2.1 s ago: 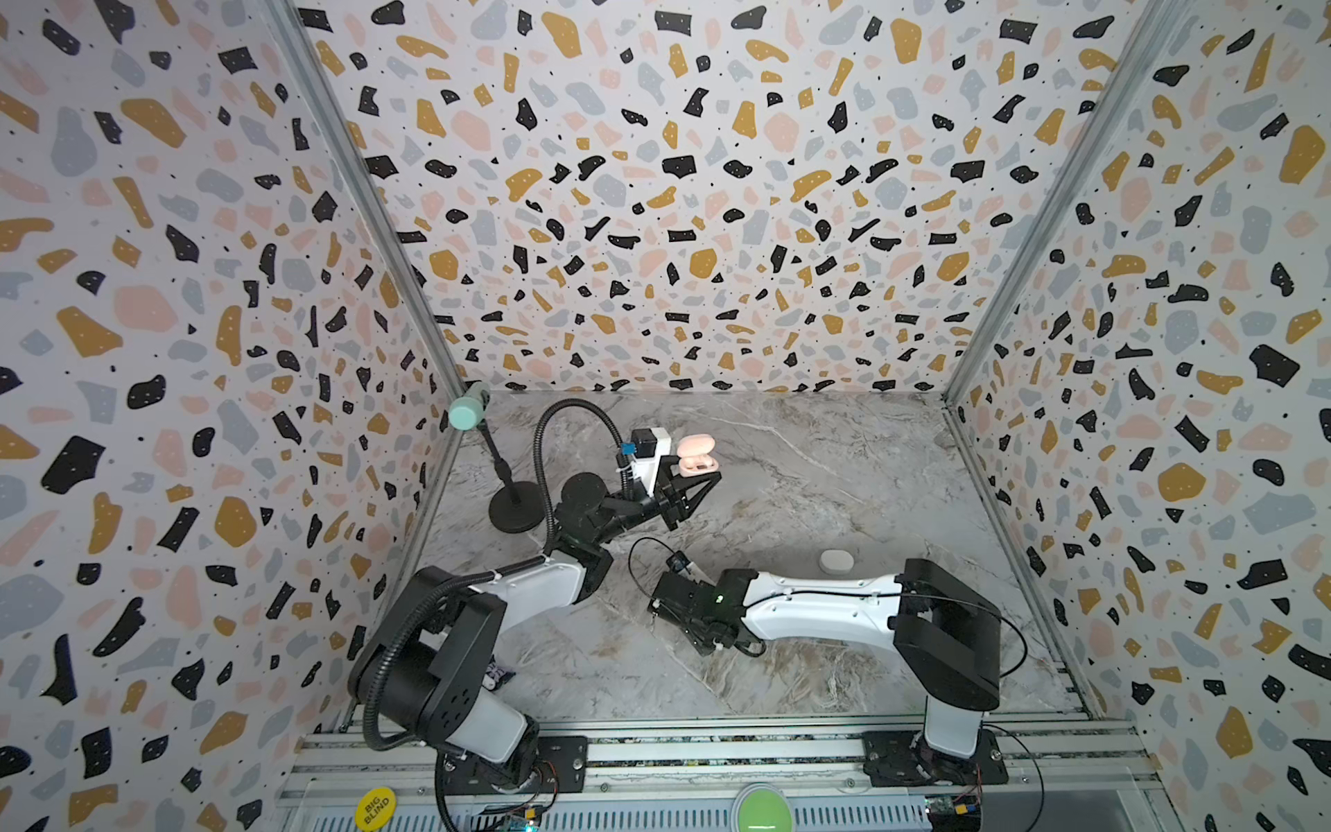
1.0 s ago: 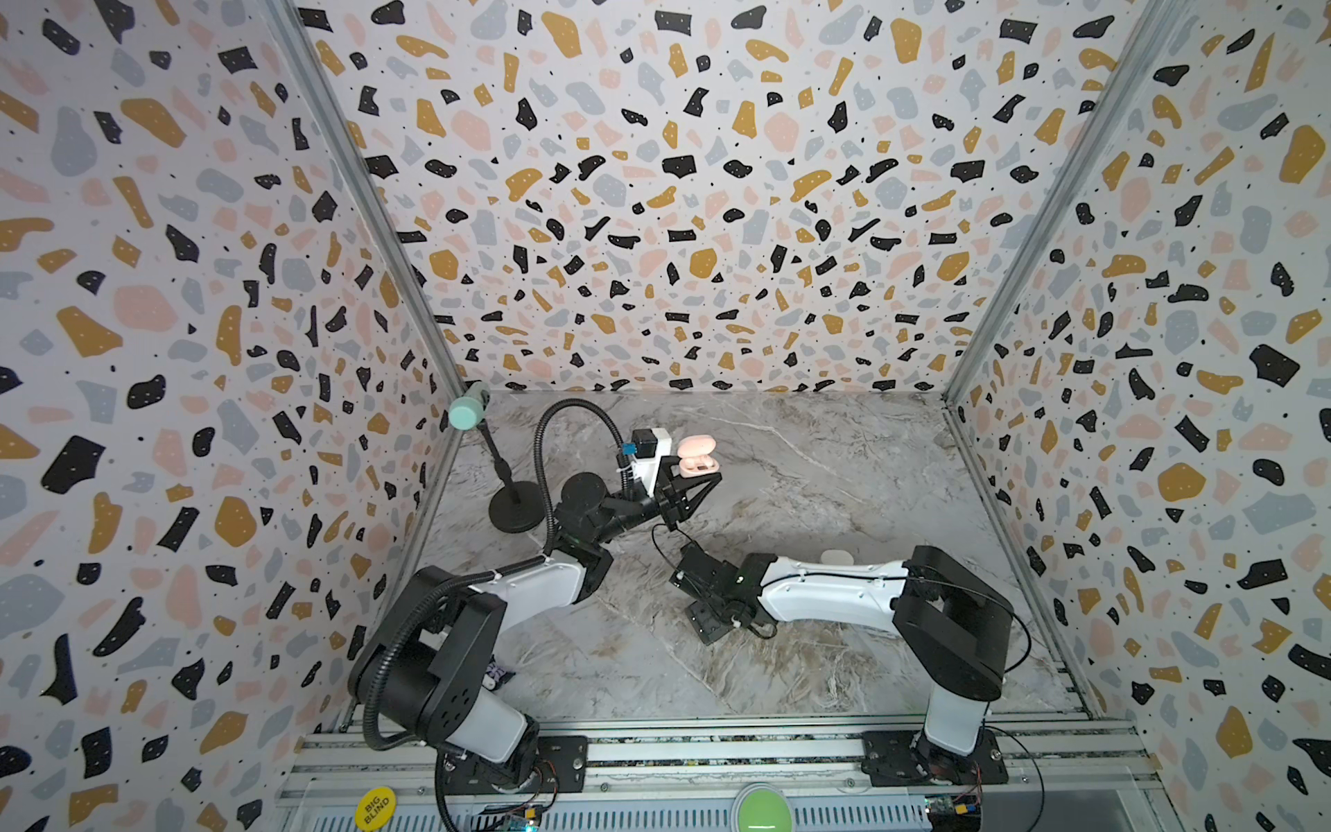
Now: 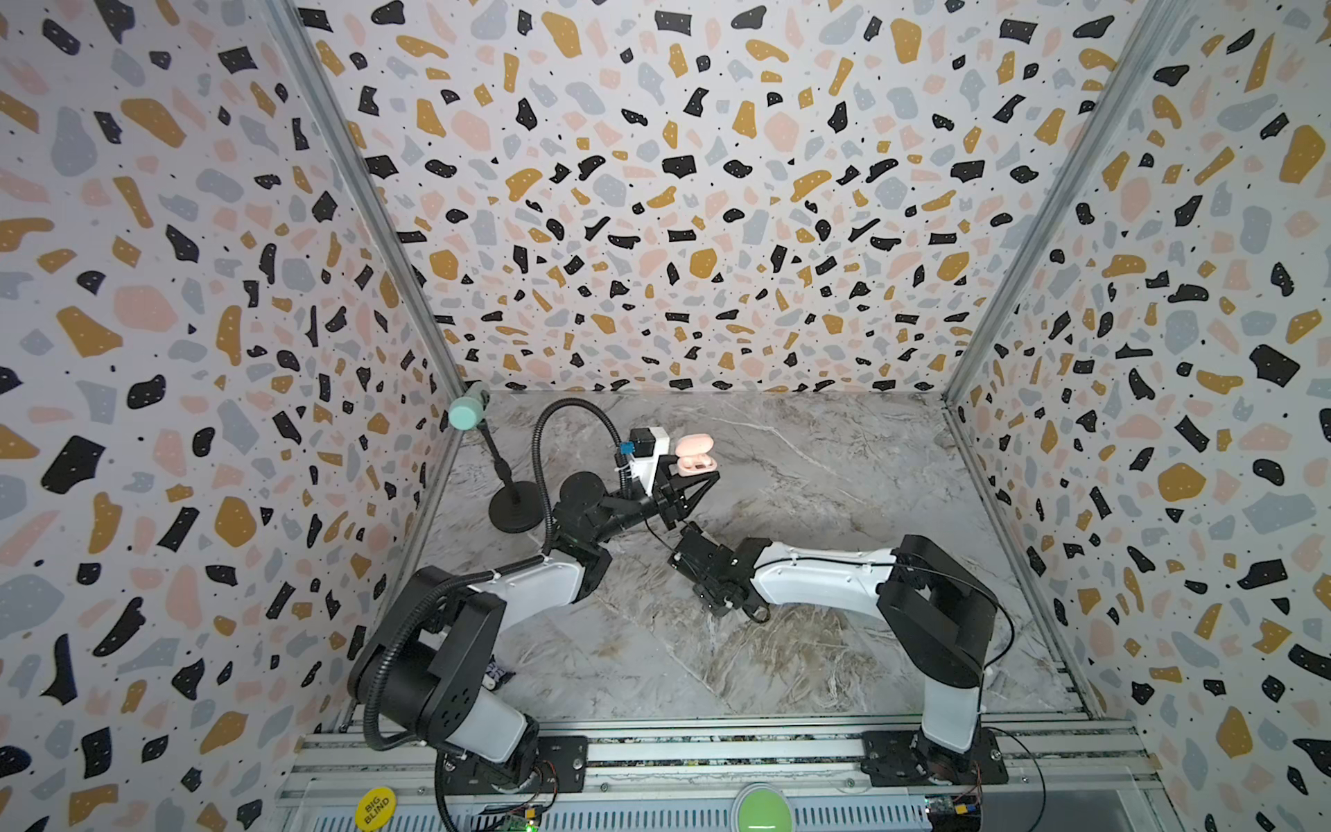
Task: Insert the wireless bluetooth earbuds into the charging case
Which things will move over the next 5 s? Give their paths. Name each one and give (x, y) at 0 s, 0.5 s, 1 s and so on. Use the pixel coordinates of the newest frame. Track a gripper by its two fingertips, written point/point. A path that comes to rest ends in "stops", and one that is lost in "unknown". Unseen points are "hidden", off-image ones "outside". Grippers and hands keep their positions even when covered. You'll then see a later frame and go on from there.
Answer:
pink charging case: (695, 451) (695, 451) (689, 449) (681, 446) stops
robot's left gripper: (707, 459)/(718, 474) (707, 458)/(718, 473) (707, 458)/(718, 473) (696, 455)/(707, 468) (683, 449)/(696, 462) stops
robot's right gripper: (716, 588)/(747, 562) (724, 577)/(755, 552) (723, 576)/(757, 557) (711, 593)/(746, 589) (704, 585)/(739, 586) (692, 574)/(726, 574) (689, 569)/(722, 567) (704, 559)/(722, 557) (707, 573)/(722, 571) (711, 575)/(717, 574) (721, 578)/(727, 577)

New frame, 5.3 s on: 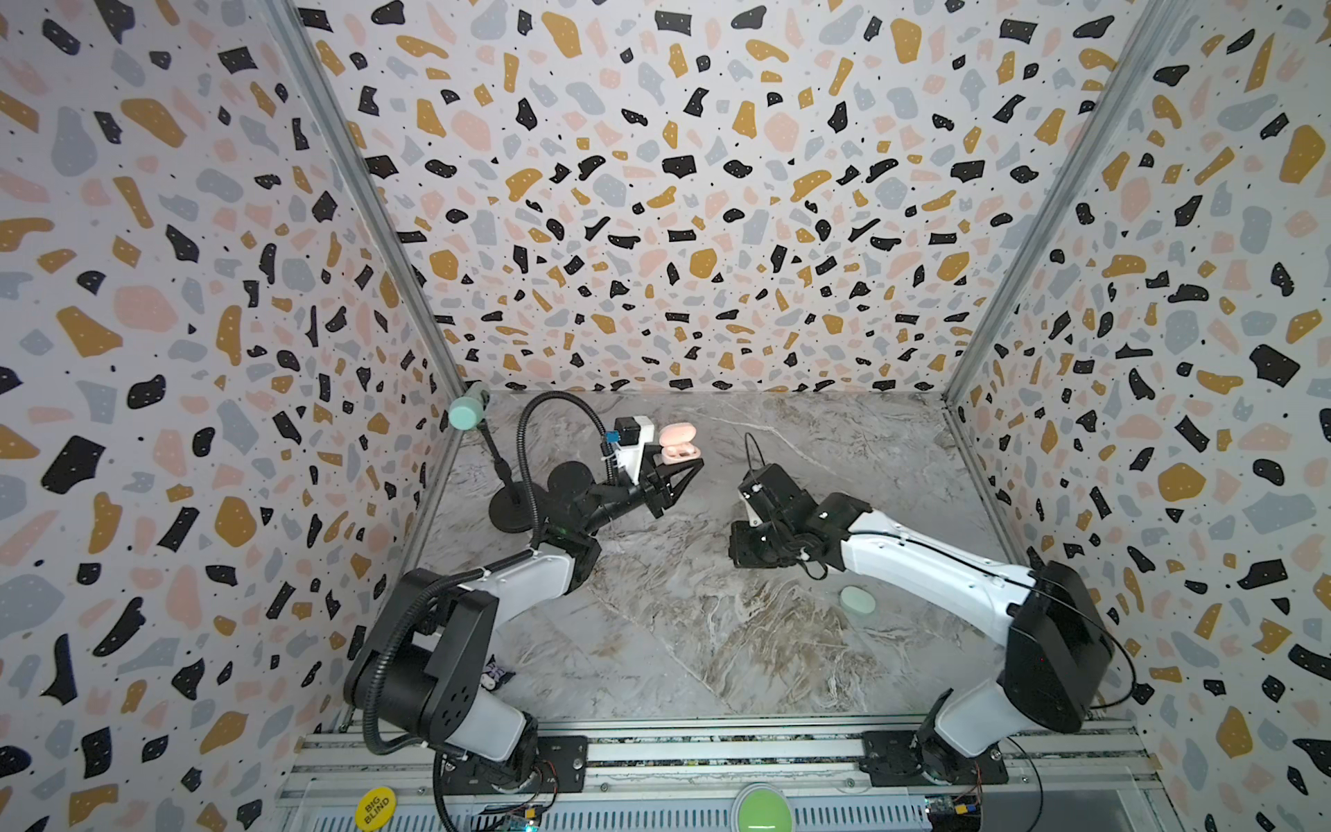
pink charging case: (678, 441) (700, 455) (724, 471) (735, 476) (738, 472) (738, 472) (738, 472) (738, 472) (738, 473) (740, 478) (738, 487)
robot's left gripper: (690, 449)/(702, 462) (712, 462)/(723, 477) (741, 477)/(751, 494) (752, 481)/(761, 500) stops
robot's right gripper: (731, 552)/(738, 552) (749, 492)/(755, 493) (734, 466)/(738, 467) (730, 466)/(734, 467) (727, 470)/(731, 471) (726, 472)/(730, 474) (730, 474)/(741, 478) (741, 461)/(758, 466) (735, 424)/(761, 431) (734, 449)/(749, 452) (736, 478)/(755, 480)

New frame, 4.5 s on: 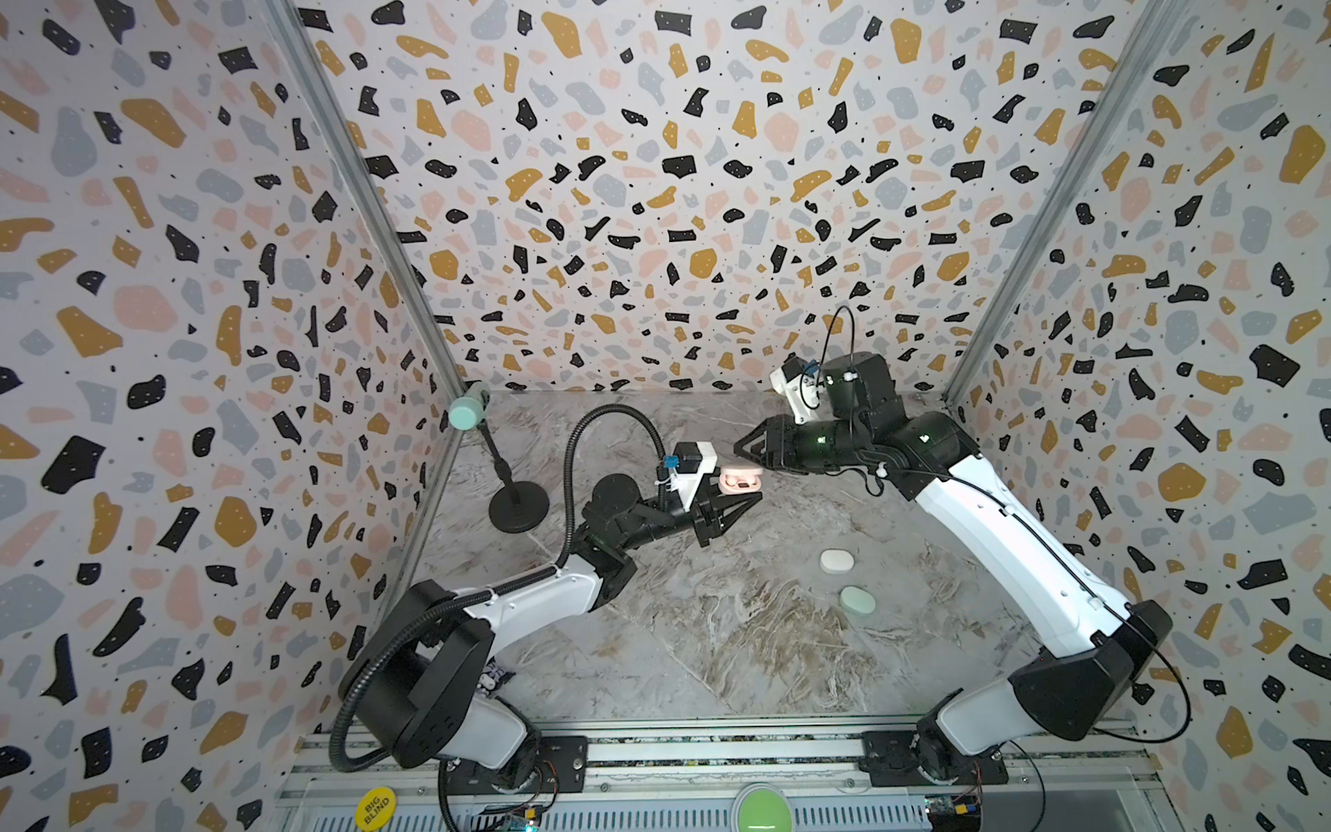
robot's left gripper: (750, 475)/(761, 495) (750, 481)/(761, 500) (749, 481)/(760, 500) (749, 483)/(759, 502) (749, 483)/(759, 502) (749, 482)/(760, 502) (749, 482)/(759, 502) (722, 492)/(749, 536) (666, 498)/(710, 529) (655, 495)/(702, 521) (635, 490)/(684, 511)
robot's right gripper: (734, 449)/(749, 452) (736, 478)/(755, 480) (723, 477)/(751, 479) (717, 481)/(750, 484) (713, 482)/(750, 484) (713, 487)/(752, 488) (714, 489)/(745, 490) (732, 496)/(764, 497) (767, 592)/(798, 590) (767, 618)/(798, 615) (763, 621)/(808, 617)

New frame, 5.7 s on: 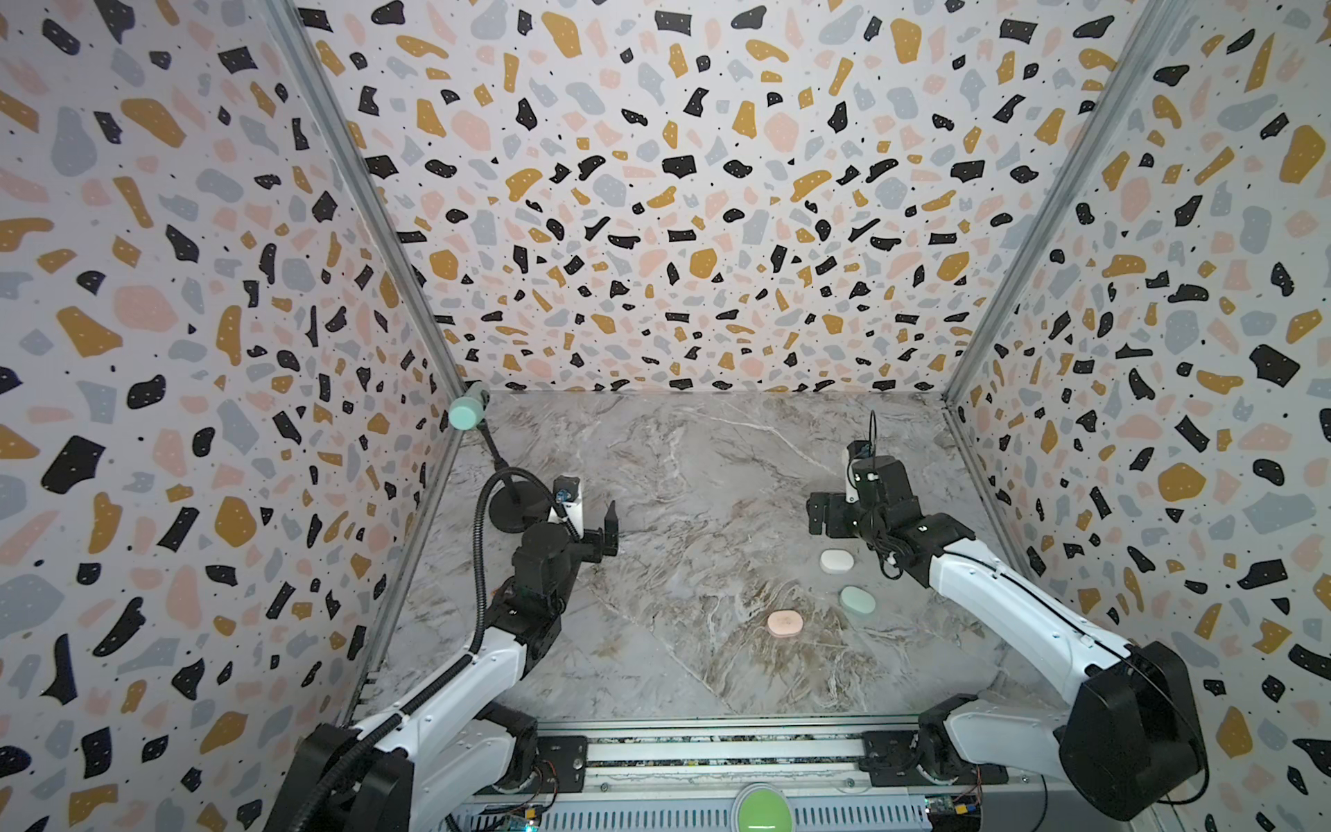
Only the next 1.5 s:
robot's left gripper: (554, 498)/(610, 505) (523, 518)/(580, 518) (509, 520)/(565, 517) (506, 522)/(561, 517)
robot's right gripper: (810, 504)/(861, 504) (847, 511)/(896, 508) (857, 516)/(908, 511) (859, 514)/(911, 512)

